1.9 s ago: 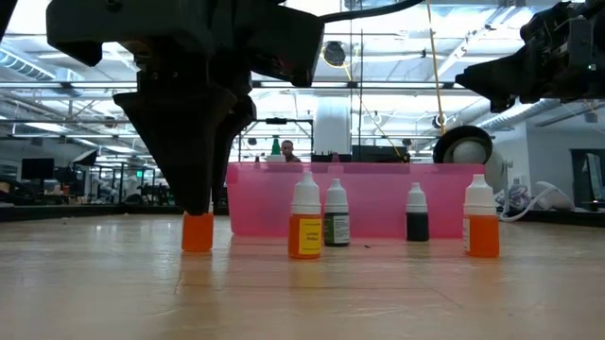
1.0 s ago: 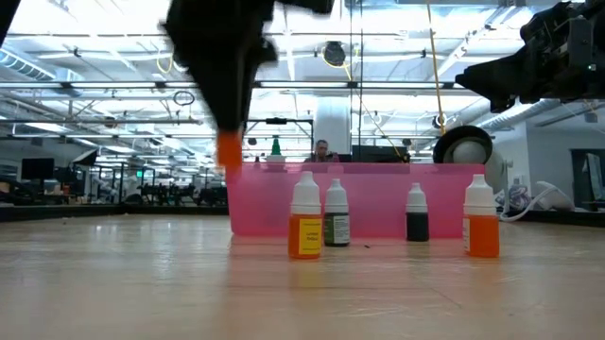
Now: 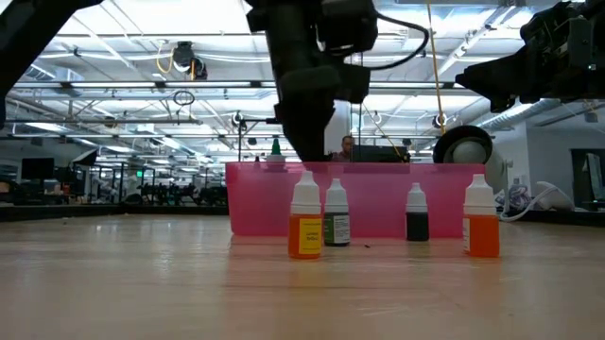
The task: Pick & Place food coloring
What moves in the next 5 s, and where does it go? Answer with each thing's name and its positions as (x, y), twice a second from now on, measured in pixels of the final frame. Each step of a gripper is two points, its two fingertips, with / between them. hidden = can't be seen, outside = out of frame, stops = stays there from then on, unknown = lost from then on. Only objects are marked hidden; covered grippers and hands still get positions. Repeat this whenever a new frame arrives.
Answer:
robot's left gripper: (322, 178)/(322, 177) (316, 198)/(318, 197) (333, 183)/(339, 180) (354, 19)/(357, 3) (271, 17)/outside (206, 34)/(200, 15) (189, 53)/(184, 38) stops
robot's right gripper: (463, 81)/(458, 85) (463, 81)/(458, 85) (463, 81)/(458, 85) (463, 81)/(458, 85) (463, 81)/(458, 86) (464, 57)/(458, 63) (467, 48)/(460, 59) outside (488, 83)/(459, 94) (503, 188)/(460, 184) (506, 199)/(462, 194)

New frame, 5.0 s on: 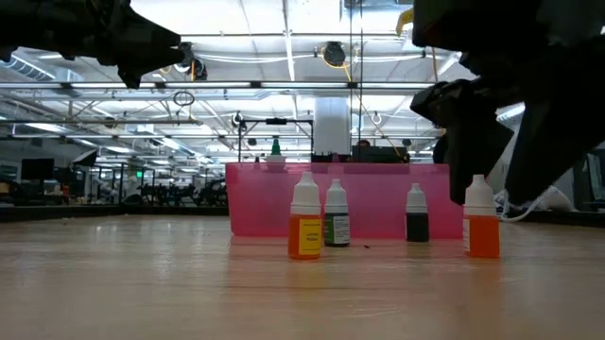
orange food coloring bottle: (480, 217) (480, 217) (480, 217) (480, 217) (475, 216) (476, 217) (475, 217) (461, 179) (397, 93) hidden hidden
robot's right gripper: (506, 199)/(462, 194) (493, 204)/(456, 199) (489, 203)/(455, 199) (488, 203)/(455, 199) (485, 215)/(455, 210) (486, 211)/(456, 208) (485, 213)/(461, 210) (468, 200)/(458, 199) (388, 62)/(384, 64) (384, 145)/(381, 145) (384, 182)/(382, 182)

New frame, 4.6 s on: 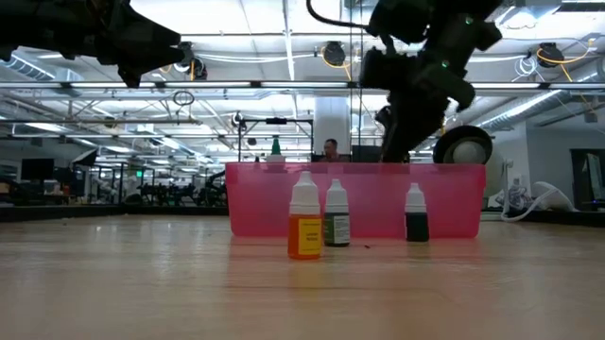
dark food coloring bottle: (417, 213) (417, 213) (417, 213) (417, 213) (417, 213) (417, 213) (421, 213) (429, 214) (438, 214) stops
robot's right gripper: (383, 156)/(381, 156) (388, 193)/(385, 193) (388, 188)/(383, 187) (384, 169)/(379, 170) (388, 116)/(376, 119) (443, 181)/(414, 173) (443, 192)/(415, 184) (450, 197)/(421, 191) (469, 197)/(435, 194) (457, 194)/(425, 190) (452, 194)/(421, 189)

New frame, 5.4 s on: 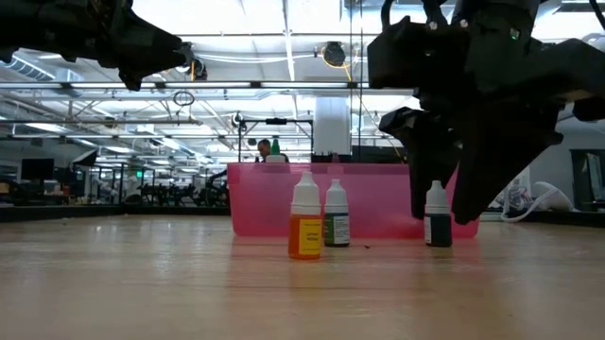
dark food coloring bottle: (438, 214) (438, 214) (441, 214) (420, 177) (398, 140) (385, 117) hidden hidden hidden hidden hidden
robot's right gripper: (456, 216)/(424, 208) (447, 215)/(421, 208) (448, 215)/(432, 212) (439, 203)/(430, 202) (367, 30)/(364, 33) (393, 150)/(391, 150) (399, 194)/(396, 194) (402, 204)/(396, 202) (391, 169)/(387, 169) (380, 101)/(357, 105) (375, 175)/(342, 165)

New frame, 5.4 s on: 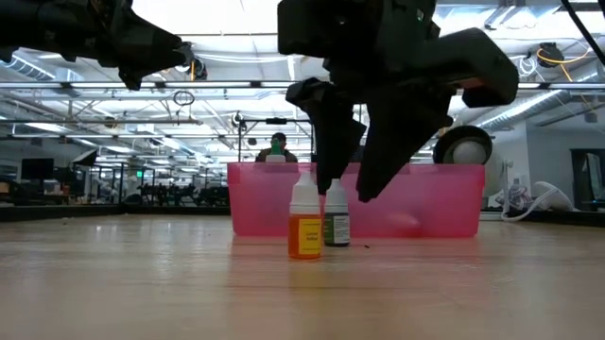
green food coloring bottle: (337, 213) (337, 213) (337, 213) (340, 189) (349, 127) hidden hidden hidden hidden hidden hidden
robot's right gripper: (372, 201)/(339, 191) (368, 218)/(336, 207) (365, 219)/(339, 209) (350, 214)/(338, 210) (359, 183)/(351, 181) (381, 72)/(378, 73) (418, 147)/(415, 147) (416, 184)/(413, 183) (414, 195)/(411, 194) (422, 182)/(416, 180) (423, 78)/(422, 85)

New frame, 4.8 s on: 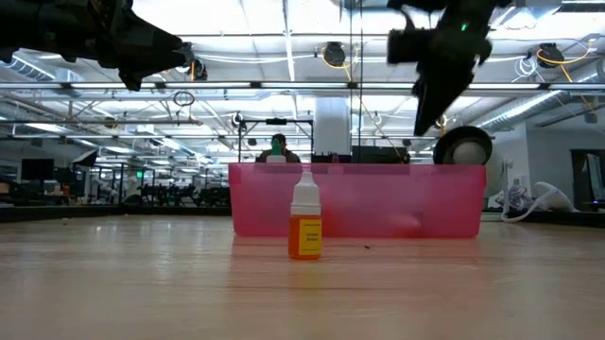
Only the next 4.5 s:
robot's left gripper: (190, 57)/(186, 42) (190, 57)/(186, 42) (191, 45)/(187, 27) (191, 46)/(187, 28) (189, 61)/(186, 43) (205, 77)/(201, 55) (291, 66)/(278, 48) (296, 187)/(278, 183) (313, 199)/(299, 198) (318, 207)/(307, 205)
robot's right gripper: (419, 123)/(416, 125) (437, 33)/(434, 42) (457, 57)/(451, 67) (500, 29)/(485, 43) (493, 45)/(479, 55) (490, 65)/(477, 73) stops

